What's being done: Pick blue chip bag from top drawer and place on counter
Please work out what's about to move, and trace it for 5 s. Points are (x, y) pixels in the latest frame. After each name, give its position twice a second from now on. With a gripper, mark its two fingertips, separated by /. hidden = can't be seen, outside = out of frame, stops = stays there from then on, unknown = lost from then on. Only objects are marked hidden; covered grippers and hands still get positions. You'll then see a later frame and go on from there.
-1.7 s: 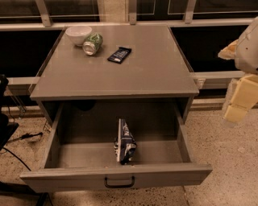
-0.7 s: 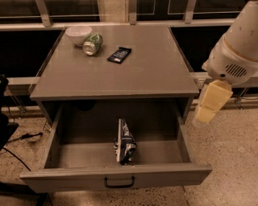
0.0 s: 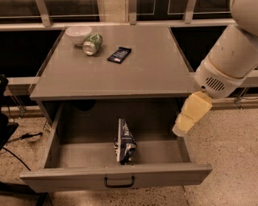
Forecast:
robot gripper: (178, 133)/(196, 82) (174, 134)/(193, 84) (165, 140)/(186, 91) (152, 148)/(175, 101) (138, 154)/(164, 109) (135, 143)/(166, 108) (132, 141)/(166, 109) (127, 146)/(162, 115) (117, 154)/(153, 124) (108, 157)/(145, 129) (102, 152)/(144, 130)

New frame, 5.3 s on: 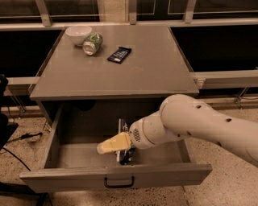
robot gripper: (99, 149)/(145, 130) (97, 151)/(144, 133) (94, 154)/(141, 137) (91, 154)/(140, 140) (91, 152)/(139, 139) (92, 149)/(140, 138) (97, 146)/(143, 137) (105, 142)/(143, 136) (113, 141)/(133, 137) (119, 138)/(127, 136) (120, 133)/(127, 132)

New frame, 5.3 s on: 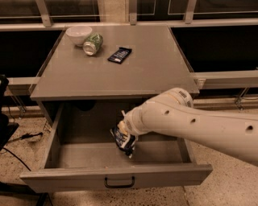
blue chip bag: (125, 135) (126, 125) (126, 115) (125, 111) (124, 103) (123, 89) (121, 75) (117, 73) (117, 74) (119, 75) (120, 75)
robot gripper: (120, 130)/(127, 129) (121, 120)/(128, 119) (121, 110)/(127, 109) (120, 106)/(126, 105) (119, 97)/(126, 96) (119, 83)/(125, 82) (116, 69)/(123, 68) (114, 67)/(120, 67) (115, 68)/(122, 67) (118, 69)/(124, 69) (119, 70)/(126, 69)

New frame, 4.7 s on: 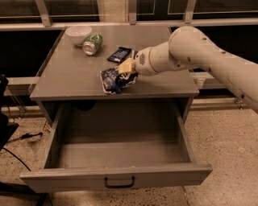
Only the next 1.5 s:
robot gripper: (119, 70)/(125, 69) (119, 70)/(127, 69) (111, 59)/(139, 62) (102, 49)/(151, 54)

